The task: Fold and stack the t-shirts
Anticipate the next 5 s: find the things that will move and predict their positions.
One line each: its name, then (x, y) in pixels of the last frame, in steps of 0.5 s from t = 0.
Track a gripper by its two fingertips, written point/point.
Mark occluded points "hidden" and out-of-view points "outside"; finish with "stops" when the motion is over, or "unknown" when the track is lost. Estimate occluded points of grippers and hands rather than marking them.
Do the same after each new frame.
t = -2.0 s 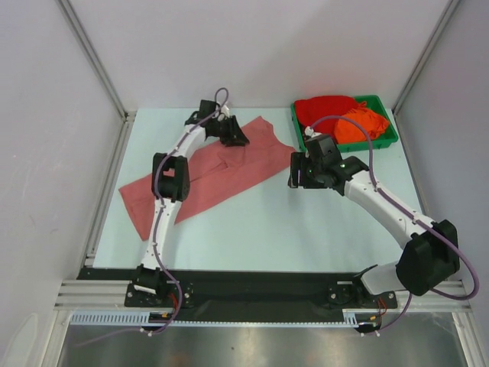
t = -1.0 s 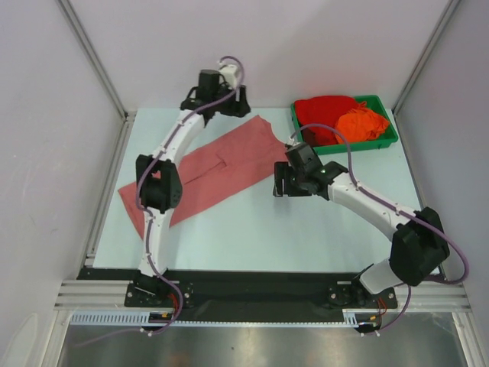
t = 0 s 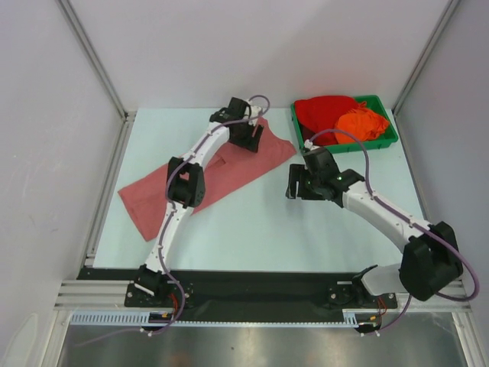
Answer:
pink t-shirt: (206, 180) (190, 173) (189, 173) (189, 173) (189, 173) (189, 173) (189, 173) (193, 174) (207, 181) (221, 188) (238, 197)
robot's left gripper: (243, 146)/(256, 151) (211, 136)/(224, 133) (170, 93)/(191, 88) (136, 113)/(161, 105) (128, 144)/(152, 135) (128, 147)/(152, 138) (173, 126)/(182, 124) (189, 135)/(195, 131) (184, 151)/(191, 146) (194, 165)/(202, 159) (217, 174)/(227, 169)
robot's right gripper: (287, 194)/(305, 195) (241, 187)/(257, 185) (184, 201)/(198, 192) (160, 231)/(170, 215) (162, 236)/(172, 219) (169, 234)/(179, 217) (165, 232)/(175, 215) (168, 226)/(179, 210) (182, 226)/(192, 211) (222, 227)/(235, 214) (254, 236)/(270, 226)

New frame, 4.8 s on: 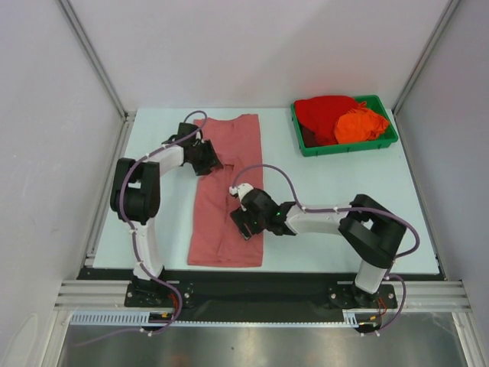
pink t-shirt: (228, 191) (243, 200) stops
robot's left gripper: (213, 172)/(223, 167) (209, 166)/(221, 161) (234, 239)/(245, 239) (242, 261)/(251, 261) (251, 269)/(254, 269) (253, 269)/(253, 269) (253, 269)/(253, 269) (248, 277)/(255, 278) (216, 274)/(229, 272) (210, 278)/(221, 274) (223, 278)/(223, 278)
robot's right gripper: (242, 232)/(256, 221) (262, 241)/(280, 232) (265, 242)/(282, 237) (279, 262)/(293, 260) (283, 268)/(293, 268) (284, 268)/(290, 269) (289, 269)/(289, 269) stops

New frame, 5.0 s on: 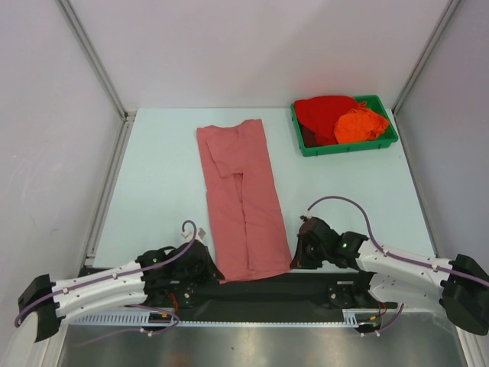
pink t-shirt: (243, 200) (240, 202) (240, 189) (239, 177) (238, 175) stops
robot's left gripper: (223, 278)/(223, 278) (217, 279)/(217, 279) (216, 231)/(216, 231) (212, 196)/(212, 196) (210, 186)/(210, 186) (210, 182)/(210, 182) (206, 180)/(213, 177) (226, 199)/(228, 199) (227, 178)/(231, 176) (214, 161)/(220, 159) (210, 191)/(214, 189)
robot's right gripper: (291, 266)/(291, 266) (283, 267)/(283, 267) (281, 220)/(281, 220) (269, 187)/(269, 187) (268, 179)/(268, 179) (266, 174)/(266, 174) (262, 177)/(272, 176) (250, 191)/(256, 190) (248, 179)/(255, 178) (253, 157)/(261, 156) (264, 187)/(267, 188)

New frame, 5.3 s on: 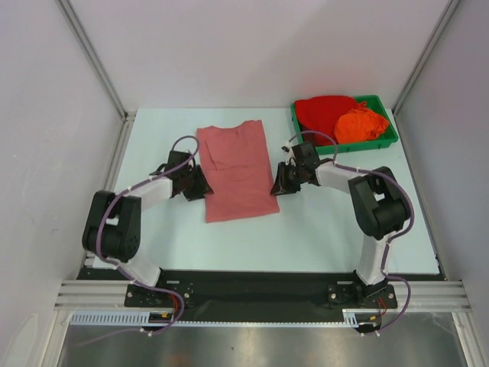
pink t-shirt: (238, 172) (238, 172) (238, 172) (238, 172) (238, 172) (237, 177) (239, 191) (239, 175) (239, 171) (240, 167) (240, 164)
robot's left gripper: (205, 195)/(212, 192) (215, 212)/(219, 210) (206, 221)/(215, 215) (205, 224)/(218, 214) (208, 220)/(217, 213) (209, 223)/(209, 223) (209, 240)/(209, 240) (202, 179)/(202, 179) (207, 157)/(207, 157) (208, 149)/(208, 149) (197, 140)/(203, 136)
robot's right gripper: (271, 193)/(274, 193) (266, 201)/(266, 201) (278, 215)/(284, 216) (274, 207)/(283, 209) (273, 207)/(279, 209) (275, 214)/(275, 214) (275, 232)/(275, 232) (270, 172)/(270, 172) (266, 150)/(266, 150) (265, 143)/(265, 143) (265, 133)/(272, 134)

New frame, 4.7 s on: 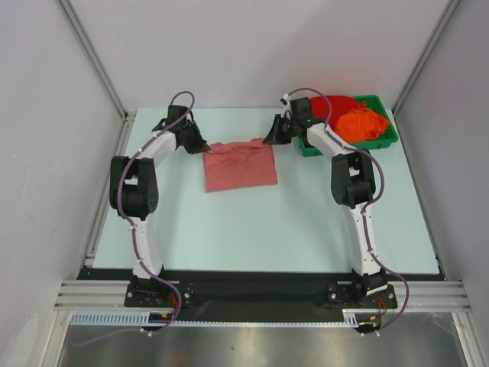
pink t-shirt: (240, 165) (240, 163) (240, 163) (239, 161) (238, 160) (238, 160) (238, 160) (238, 160) (234, 158) (218, 147) (185, 129)
robot's left gripper: (209, 149)/(209, 149) (192, 135)/(199, 130) (228, 153)/(229, 153) (217, 148)/(217, 147) (205, 140)/(210, 135) (184, 144)/(199, 136) (193, 169)/(209, 160) (202, 168)/(214, 161) (213, 165)/(213, 165) (191, 139)/(191, 139) (160, 128)/(160, 128)
robot's right gripper: (265, 143)/(265, 143) (271, 127)/(281, 129) (252, 149)/(252, 149) (261, 138)/(262, 138) (267, 132)/(268, 133) (272, 116)/(279, 118) (286, 166)/(293, 166) (290, 174)/(296, 174) (290, 177)/(296, 177) (284, 191)/(290, 191) (283, 198)/(288, 198)

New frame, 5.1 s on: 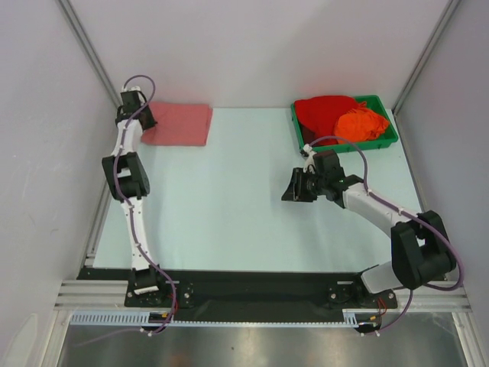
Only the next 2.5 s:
pink t-shirt: (176, 124) (169, 121) (166, 122) stops
robot's left gripper: (153, 124)/(153, 124) (143, 119)/(143, 119) (141, 120)/(141, 120) (129, 126)/(139, 120) (126, 97)/(140, 89) (196, 171)/(208, 167)
robot's right gripper: (282, 198)/(288, 199) (281, 199)/(286, 200) (281, 199)/(286, 199) (281, 199)/(286, 199) (286, 196)/(292, 197) (292, 215)/(299, 216)

